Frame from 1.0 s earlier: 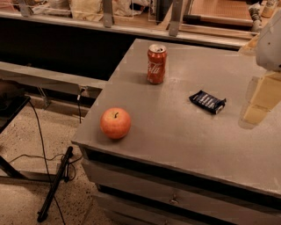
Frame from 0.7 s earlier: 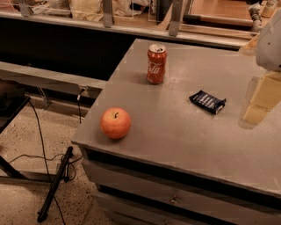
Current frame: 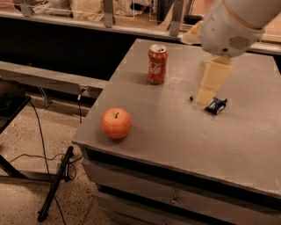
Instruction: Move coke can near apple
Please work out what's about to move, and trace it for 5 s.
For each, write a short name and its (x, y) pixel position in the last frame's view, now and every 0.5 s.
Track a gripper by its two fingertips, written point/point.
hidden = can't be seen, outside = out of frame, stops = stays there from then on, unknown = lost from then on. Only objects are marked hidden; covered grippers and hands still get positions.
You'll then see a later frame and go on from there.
red coke can: (157, 64) (157, 64) (157, 64) (157, 64) (157, 64) (157, 64) (157, 64) (157, 64) (158, 62) (155, 63) (150, 73)
robot gripper with yellow fingers: (198, 107)/(182, 40) (193, 101)/(177, 35) (190, 95)/(180, 29) (178, 82)/(185, 23) (165, 73)/(182, 25) (153, 69)/(175, 33) (149, 69)/(169, 38) (148, 67)/(165, 42) (149, 61)/(160, 46) (147, 63)/(157, 46) (142, 74)/(152, 54)

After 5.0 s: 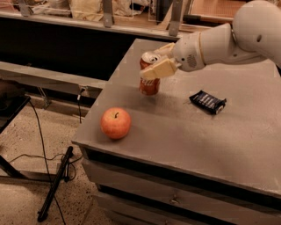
red coke can: (150, 73) (146, 79) (142, 77) (135, 82) (130, 89) (128, 94) (127, 97) (126, 95) stops
robot gripper with yellow fingers: (142, 74)/(152, 54) (138, 80)/(148, 59) (134, 80)/(144, 57) (127, 86)/(134, 61) (124, 94)/(128, 68) (122, 99)/(124, 73) (122, 101)/(124, 75) (120, 98)/(122, 73) (121, 103)/(120, 71) (133, 102)/(129, 60) (145, 101)/(138, 48)

